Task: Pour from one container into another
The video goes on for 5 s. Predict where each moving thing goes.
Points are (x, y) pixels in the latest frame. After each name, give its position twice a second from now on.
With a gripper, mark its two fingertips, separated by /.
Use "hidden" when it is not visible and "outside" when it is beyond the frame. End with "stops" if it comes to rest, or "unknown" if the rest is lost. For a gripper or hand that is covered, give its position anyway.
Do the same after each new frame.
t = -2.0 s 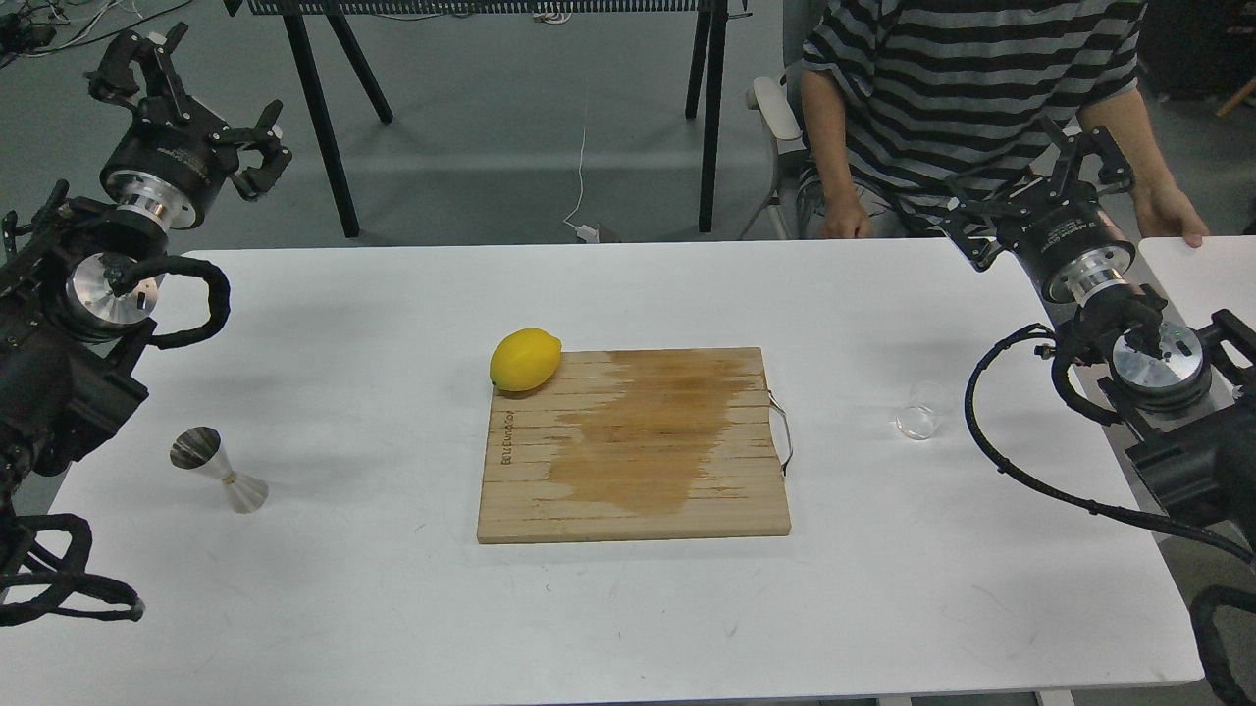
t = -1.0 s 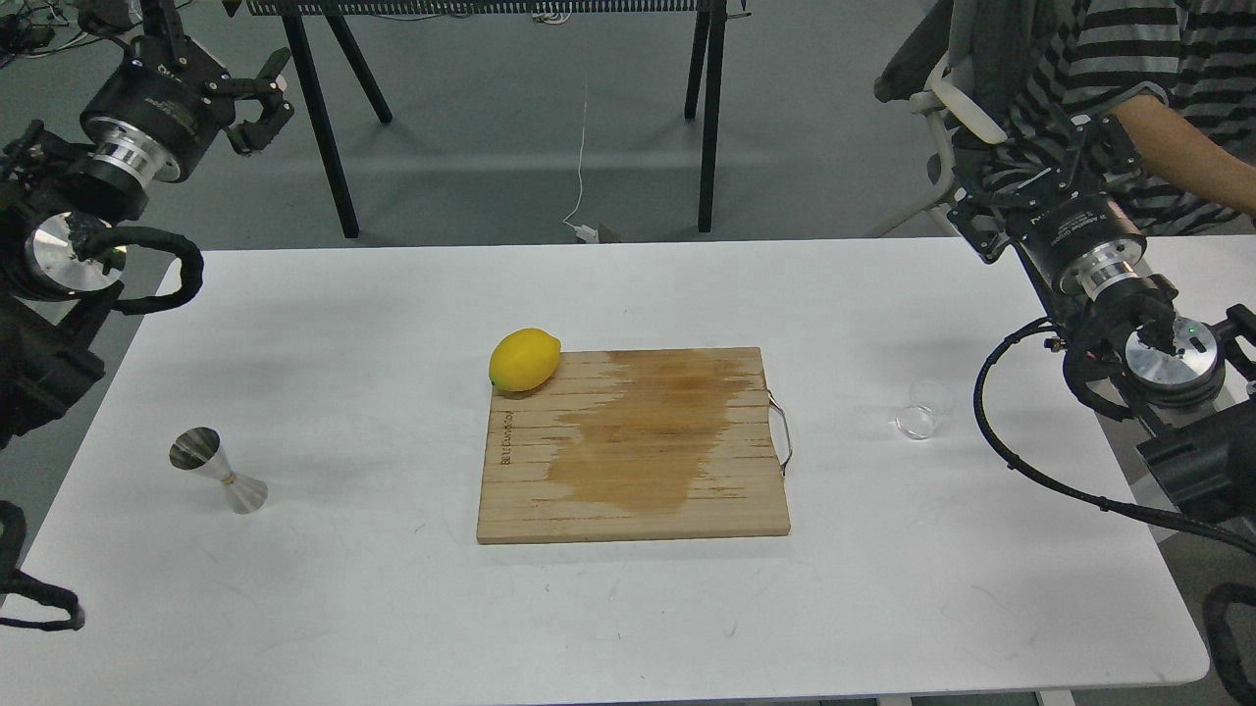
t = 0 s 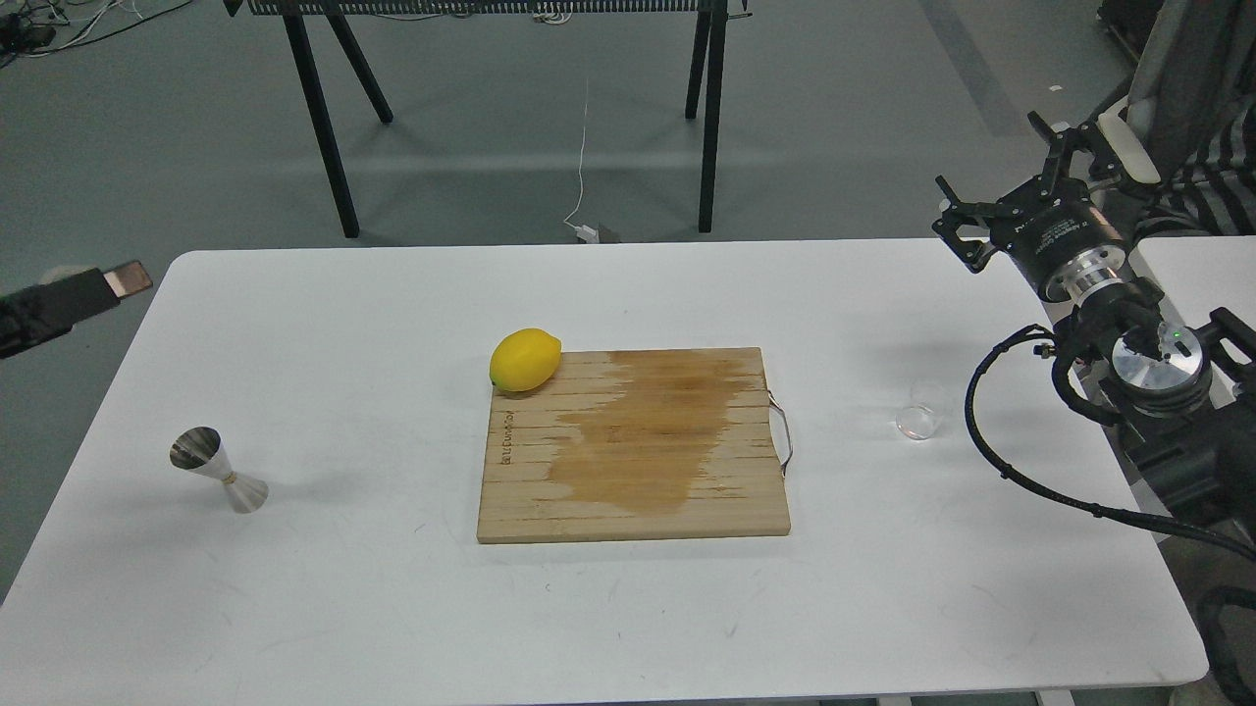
steel double-cone jigger: (218, 469) (218, 469) (218, 469) (218, 469) (218, 469) (218, 469) (215, 469) (198, 466) (195, 428) (250, 305) (403, 260)
robot's left gripper: (140, 289)/(69, 311) (142, 448)/(54, 437) (181, 504)/(98, 492) (243, 506)/(167, 497) (242, 478)/(167, 479) (250, 467)/(184, 469) (238, 467)/(208, 469) (222, 477)/(222, 477) (204, 420)/(204, 420) (268, 274)/(268, 274) (442, 280)/(442, 280)
robot's right gripper: (1030, 119)/(946, 176) (1028, 111)/(943, 170) (1034, 115)/(949, 172) (1032, 117)/(948, 174) (1030, 118)/(946, 176) (1029, 118)/(945, 176) (1029, 118)/(945, 176) (1029, 111)/(945, 170) (1028, 110)/(944, 169) (1028, 117)/(947, 178) (1051, 128)/(973, 190)

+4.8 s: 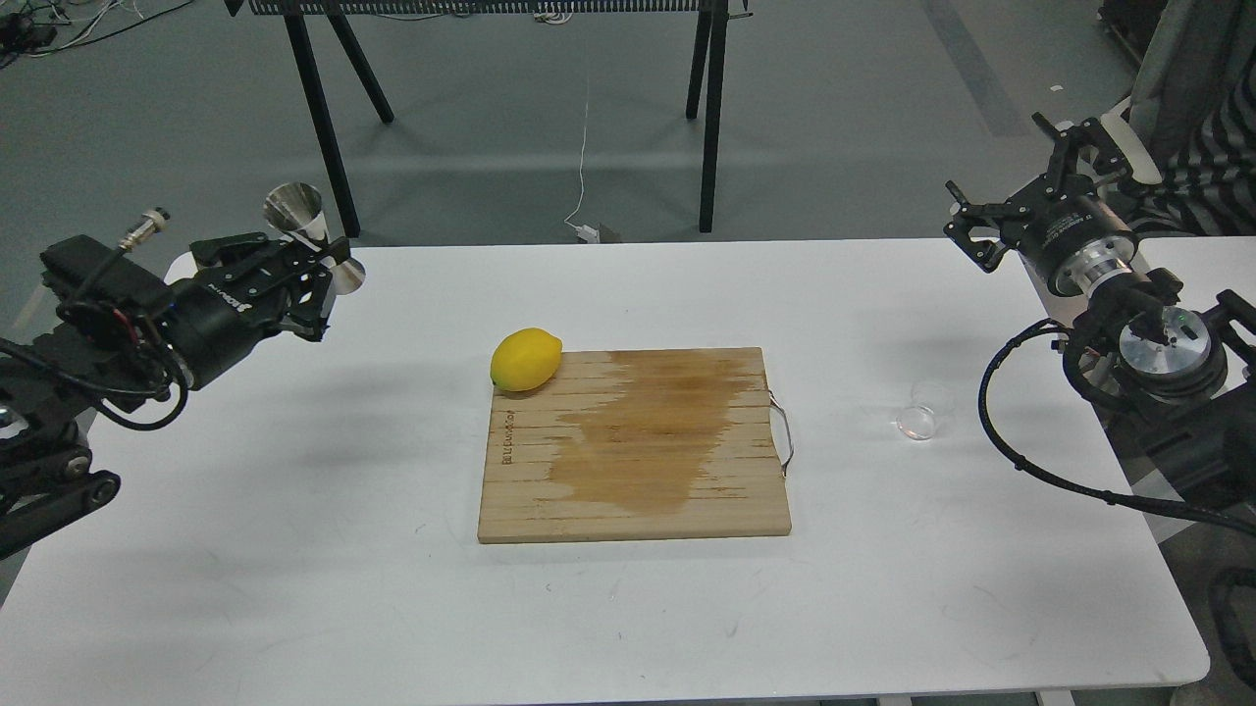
steel double-cone jigger: (314, 237) (555, 298) (671, 347) (682, 376) (679, 383) (678, 384) (676, 389) (675, 395) stops
robot's left gripper: (367, 252)/(367, 252) (577, 313)/(577, 313) (694, 366)/(694, 366) (682, 394)/(682, 394) (683, 398)/(683, 398) (688, 391)/(688, 391) (682, 405)/(681, 404) (688, 412)/(677, 397) (695, 426)/(665, 387) (699, 438)/(656, 382) (700, 444)/(657, 386)
robot's right gripper: (1045, 117)/(964, 178) (1066, 139)/(990, 201) (1101, 164)/(1024, 223) (1111, 176)/(1035, 234) (1102, 180)/(1028, 238) (1098, 180)/(1024, 239) stops

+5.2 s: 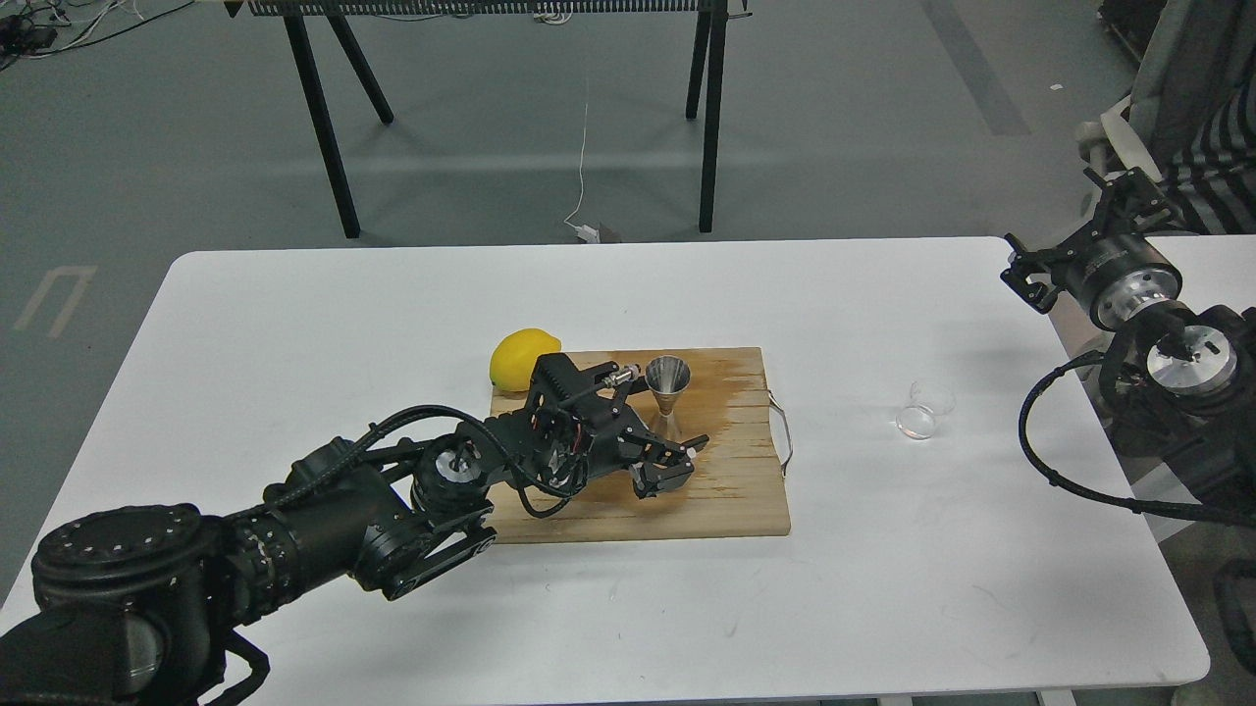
robot's left gripper: (703, 446)/(660, 387) (705, 433)/(660, 376) (707, 439)/(663, 382) (672, 426)/(628, 371) (623, 422)/(579, 366) (459, 247)/(395, 226) (299, 103)/(303, 174) (215, 120)/(268, 196) (208, 115)/(263, 192) (197, 113)/(252, 189) (181, 106)/(238, 184)
robot's right gripper: (1090, 174)/(1016, 233) (1090, 170)/(1016, 229) (1089, 170)/(1015, 229) (1090, 170)/(1015, 229) (1089, 169)/(1015, 228) (1084, 153)/(1008, 213) (1044, 140)/(979, 208) (978, 146)/(952, 233) (1077, 224)/(1017, 307) (1128, 342)/(1033, 386) (1067, 409)/(979, 427)

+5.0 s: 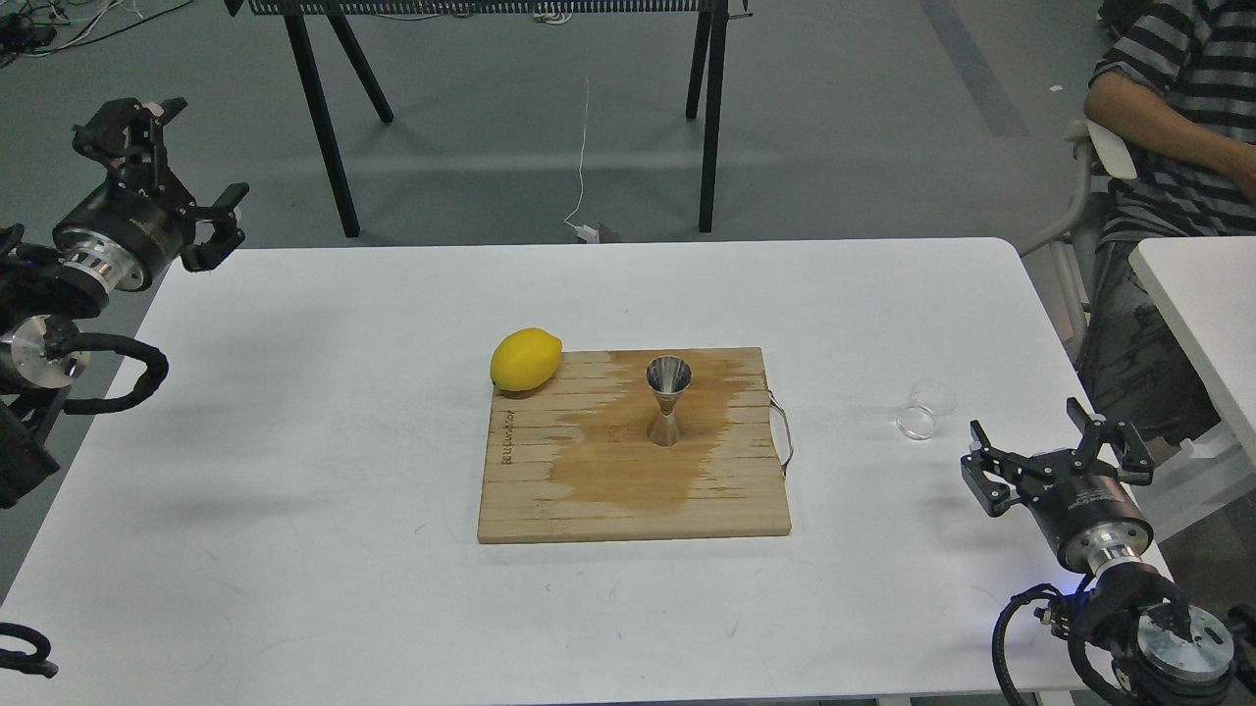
small clear glass cup: (922, 410) (922, 410) (922, 410) (922, 410) (922, 410) (919, 409) (910, 403) (900, 378) (874, 319) (810, 272) (746, 252)
robot's left gripper: (181, 106)/(238, 184) (177, 104)/(235, 182) (161, 100)/(220, 179) (154, 94)/(214, 173) (144, 90)/(205, 170) (131, 87)/(193, 167) (130, 87)/(193, 167) (130, 86)/(192, 166) (120, 76)/(184, 158) (99, 62)/(166, 146) (52, 51)/(123, 137)
robot's right gripper: (1068, 407)/(980, 426) (1032, 416)/(948, 427) (975, 431)/(897, 440) (971, 417)/(894, 424) (957, 408)/(886, 416) (934, 406)/(886, 413) (913, 400)/(900, 402) (891, 373)/(878, 375) (874, 310)/(861, 315) (806, 264)/(795, 272) (750, 243)/(741, 254)

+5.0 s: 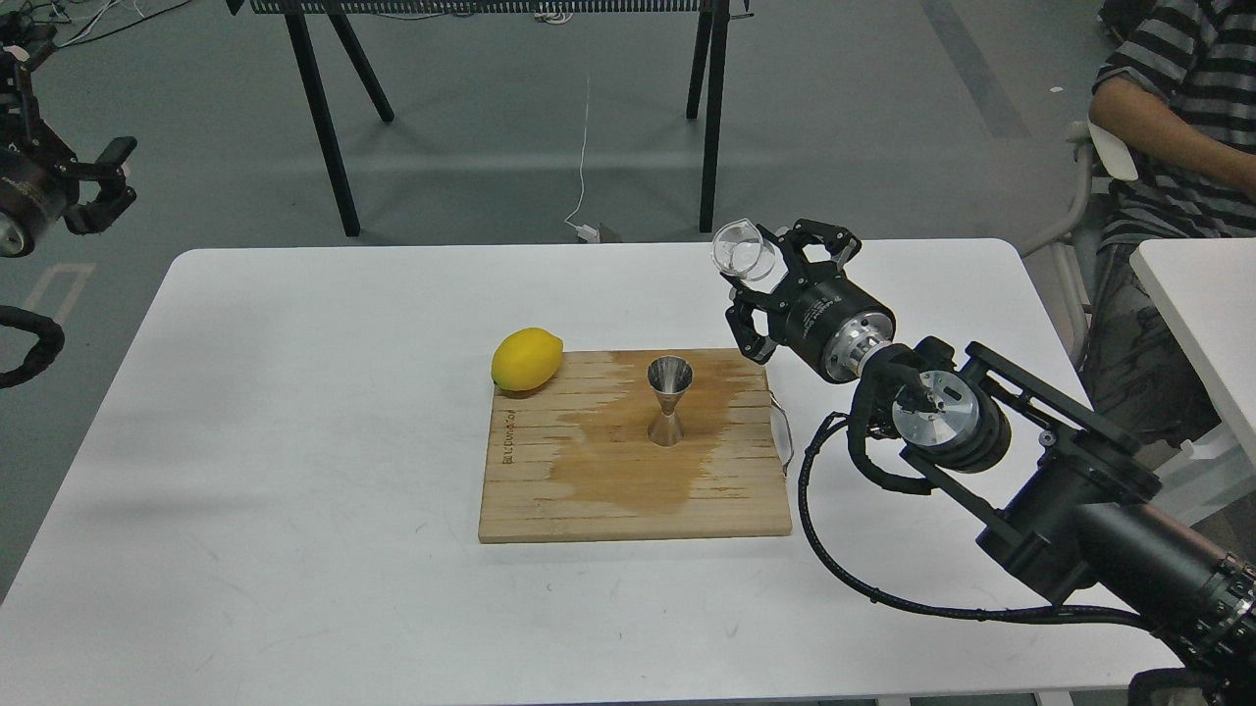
small clear glass cup: (744, 251) (730, 267) (730, 280) (720, 298) (707, 318) (694, 327) (683, 331) (674, 332) (678, 328) stops
robot's left gripper: (51, 51)/(122, 137) (33, 49)/(106, 136) (31, 49)/(104, 136) (34, 47)/(107, 135) (32, 41)/(106, 129) (30, 40)/(104, 128) (15, 33)/(90, 122) stops
robot's right gripper: (749, 242)/(740, 253) (736, 254)/(728, 266) (736, 268)/(729, 281) (726, 278)/(721, 291) (717, 294)/(713, 308) (699, 306)/(697, 319) (685, 309)/(685, 322) (681, 308)/(682, 321) (684, 303)/(685, 316) (687, 308)/(690, 320) (690, 295)/(693, 308)

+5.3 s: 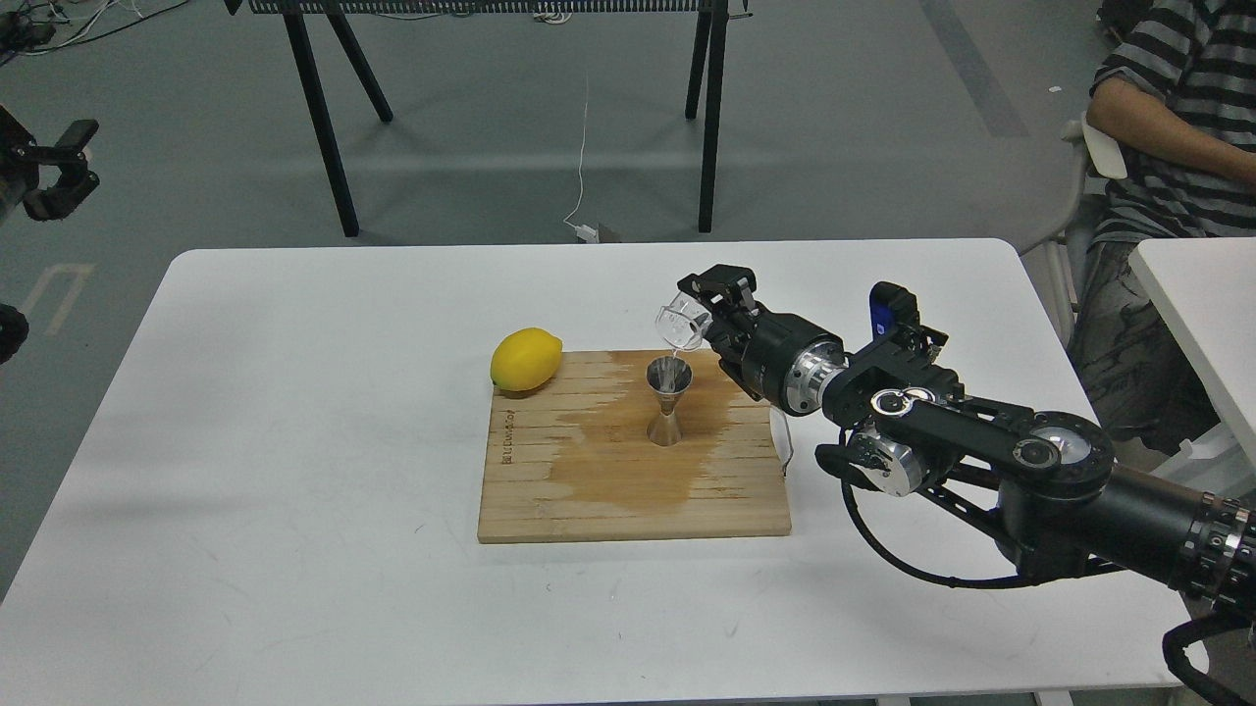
small clear glass cup: (685, 320) (680, 327) (675, 329) (673, 329) (689, 306) (824, 223) (960, 285) (978, 358) (959, 397) (949, 405) (948, 406)
robot's left gripper: (7, 30)/(83, 120) (5, 30)/(82, 120) (5, 30)/(82, 120) (0, 29)/(78, 119) outside/(77, 119) outside/(73, 114) outside/(70, 109) outside/(70, 101) outside/(69, 99) outside/(64, 97) outside/(44, 93)
robot's right gripper: (689, 292)/(693, 304) (681, 304)/(685, 316) (676, 297)/(681, 309) (674, 300)/(679, 311) (694, 276)/(695, 290) (833, 203)/(819, 216) (984, 290)/(967, 293) (985, 372)/(969, 372) (958, 406)/(930, 405) (983, 408)/(907, 406) (977, 381)/(900, 386)

